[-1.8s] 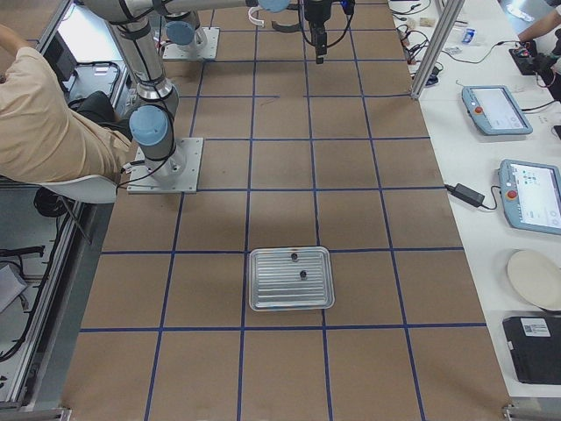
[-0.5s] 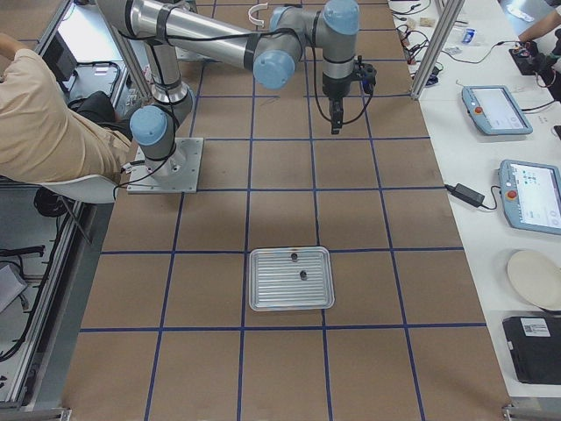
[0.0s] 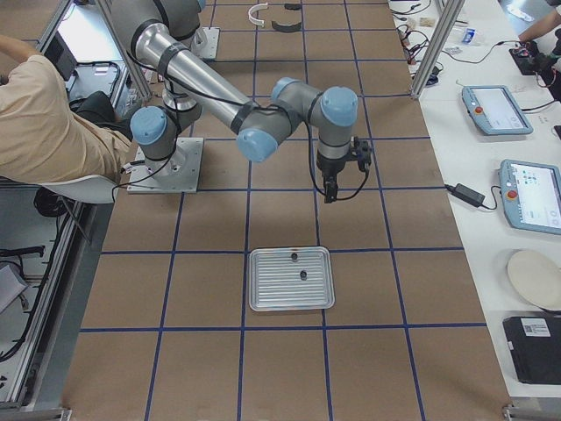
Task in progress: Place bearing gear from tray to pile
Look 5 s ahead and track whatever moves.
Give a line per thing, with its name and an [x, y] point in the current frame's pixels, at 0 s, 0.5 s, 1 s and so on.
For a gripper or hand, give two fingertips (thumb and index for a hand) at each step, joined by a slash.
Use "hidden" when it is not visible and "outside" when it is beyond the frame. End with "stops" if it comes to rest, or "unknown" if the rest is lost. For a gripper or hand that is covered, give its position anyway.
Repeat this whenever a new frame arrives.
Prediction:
hand on the left: outside outside [5, 41]/[2, 47] [24, 42]/[21, 48] [43, 43]/[40, 49] [62, 39]/[59, 46] [73, 28]/[71, 36] [63, 26]/[62, 35] [54, 24]/[53, 33] stops
robot's right gripper: [326, 181]/[328, 205] [311, 238]/[318, 264] [300, 258]/[309, 284] [301, 264]/[308, 286] [301, 265]/[307, 286] [301, 268]/[305, 284] [301, 269]/[306, 283] [302, 270]/[305, 281] [302, 272]/[304, 279] [316, 249]/[318, 256] [333, 175]/[335, 181]

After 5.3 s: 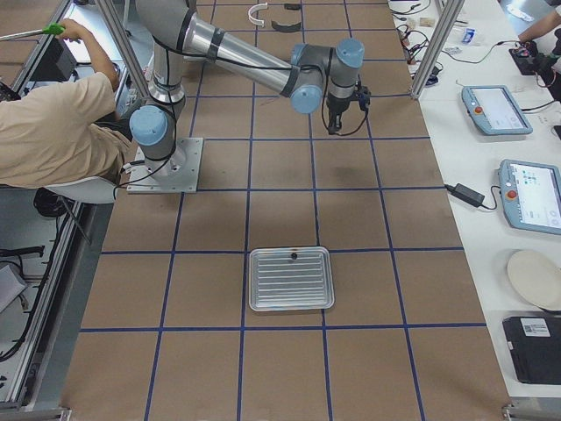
small black bearing gear: [331, 132] [314, 95] [306, 91] [299, 90] hidden hidden [299, 90] stops
hand on the left: [60, 26]/[58, 34] [71, 34]/[67, 41] [86, 30]/[83, 38] [101, 25]/[101, 33] [76, 23]/[74, 31] outside outside outside outside outside [15, 32]/[10, 39]
robot's left gripper: outside outside outside outside outside/[302, 3] [304, 20]/[305, 31] [306, 49]/[305, 62] [306, 68]/[304, 81] [304, 78]/[302, 89] [300, 82]/[299, 91] [300, 84]/[299, 90]
robot's right gripper: [331, 130]/[332, 135] [316, 90]/[315, 94] [304, 83]/[303, 87] [302, 85]/[300, 91] [331, 97]/[330, 112] [344, 145]/[348, 164] [324, 200]/[332, 223] [292, 228]/[302, 251] [286, 242]/[303, 262] [287, 251]/[308, 267] [286, 253]/[306, 266]

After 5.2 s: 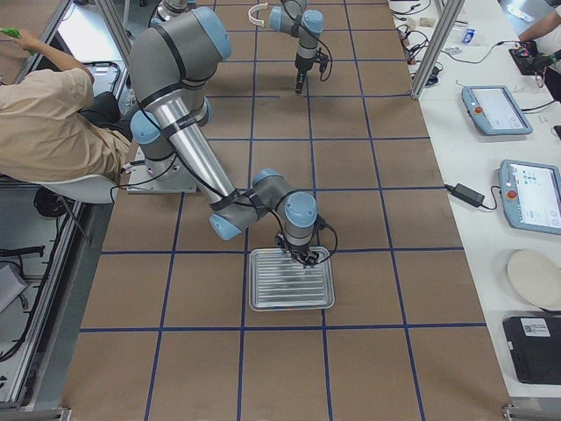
small black bearing gear: hidden hidden hidden hidden hidden hidden hidden [328, 151] [312, 119] [299, 91] [298, 91]
hand on the left: [15, 32]/[10, 39] [11, 33]/[7, 39] [6, 33]/[3, 40] outside outside outside outside [60, 54]/[55, 62] [68, 50]/[64, 58] [76, 48]/[73, 56] [83, 60]/[82, 68]
robot's left gripper: [300, 85]/[299, 90] [300, 85]/[299, 90] [299, 87]/[298, 90] [308, 70]/[308, 73] [321, 23]/[321, 26] outside outside [297, 0]/[297, 2] [293, 8]/[293, 10] [291, 14]/[291, 16] [289, 15]/[289, 18]
robot's right gripper: [286, 253]/[306, 266] [288, 255]/[304, 266] [289, 256]/[302, 265] [290, 255]/[301, 264] [292, 256]/[300, 262] [295, 252]/[300, 257] [308, 219]/[312, 224] [325, 154]/[328, 159] [313, 103]/[314, 107] [298, 88]/[298, 91] [297, 84]/[297, 91]

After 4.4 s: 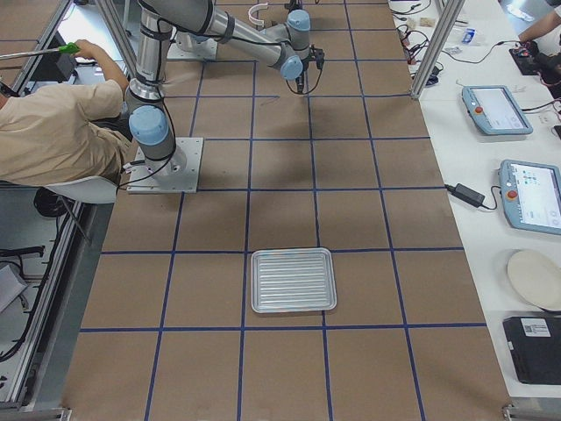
hand on the left: [75, 46]/[71, 54] [81, 58]/[80, 65] [88, 69]/[89, 77] [95, 81]/[98, 88] outside outside outside outside outside outside outside
robot's left gripper: [291, 13]/[292, 15] [289, 15]/[289, 18] [289, 10]/[290, 16] outside/[303, 5] [318, 10]/[318, 21] [315, 40]/[312, 52] [309, 63]/[304, 76] [305, 75]/[300, 87] [302, 81]/[297, 91] [301, 84]/[296, 93] [300, 87]/[298, 91]
robot's right gripper: [300, 88]/[300, 92] [296, 87]/[296, 91] [312, 73]/[313, 87] [334, 65]/[335, 83] [322, 59]/[321, 77] [320, 63]/[319, 80] stops

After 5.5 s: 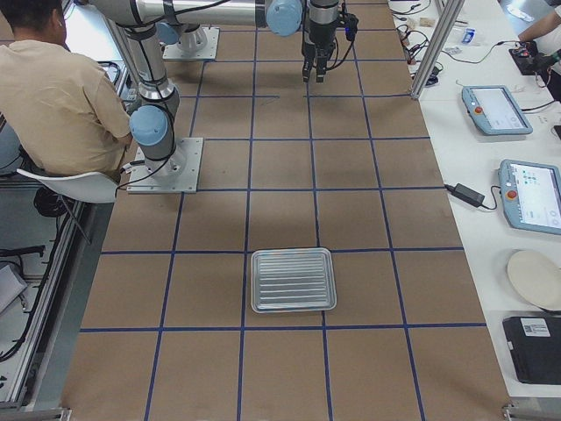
robot's left gripper: [309, 75]/[307, 78] [321, 30]/[321, 33] outside/[316, 2] outside [294, 8]/[294, 10] [292, 12]/[292, 14] [290, 11]/[290, 13] [290, 12]/[290, 14] [290, 12]/[290, 15] [290, 8]/[291, 14] outside/[298, 4]

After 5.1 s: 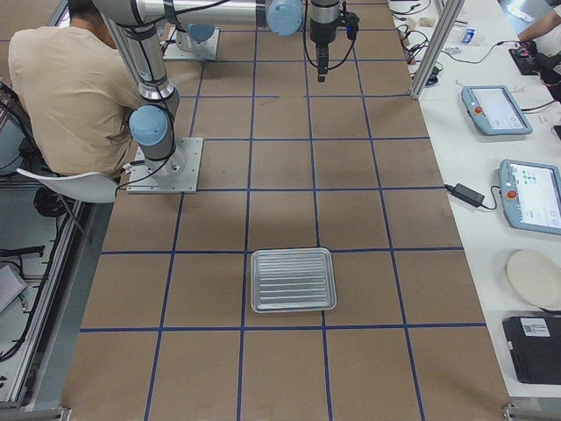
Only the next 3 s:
robot's left gripper: outside/[300, 1] outside outside outside outside outside outside

